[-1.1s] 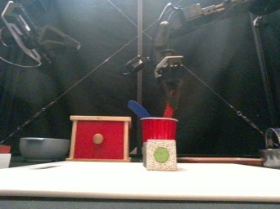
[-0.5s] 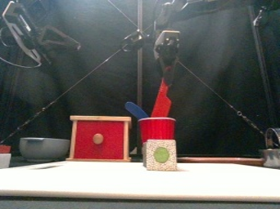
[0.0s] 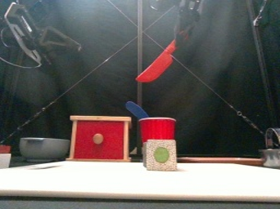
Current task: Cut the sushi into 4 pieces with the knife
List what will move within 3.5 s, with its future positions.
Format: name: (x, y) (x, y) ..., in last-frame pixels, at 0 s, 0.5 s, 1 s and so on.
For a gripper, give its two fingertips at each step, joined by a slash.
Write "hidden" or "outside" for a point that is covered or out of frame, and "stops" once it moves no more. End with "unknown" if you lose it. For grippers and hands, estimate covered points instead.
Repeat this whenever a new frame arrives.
red plastic knife: (161, 63) (163, 61) (165, 59) (162, 67) (158, 77) (156, 85) (157, 89) (154, 93)
robot's left gripper: (71, 53)/(71, 53) (75, 49)/(75, 49) (79, 39)/(79, 39) (91, 49)/(84, 29) (103, 70)/(98, 52) (114, 98)/(112, 85) (118, 105)/(118, 96) (117, 106)/(116, 100)
robot's right gripper: (174, 46)/(174, 47) (189, 38)/(188, 39) (194, 48)/(193, 50) (196, 63)/(195, 65) (191, 69)/(190, 71) (189, 75)/(188, 77) (190, 77)/(189, 79) (188, 80)/(187, 82)

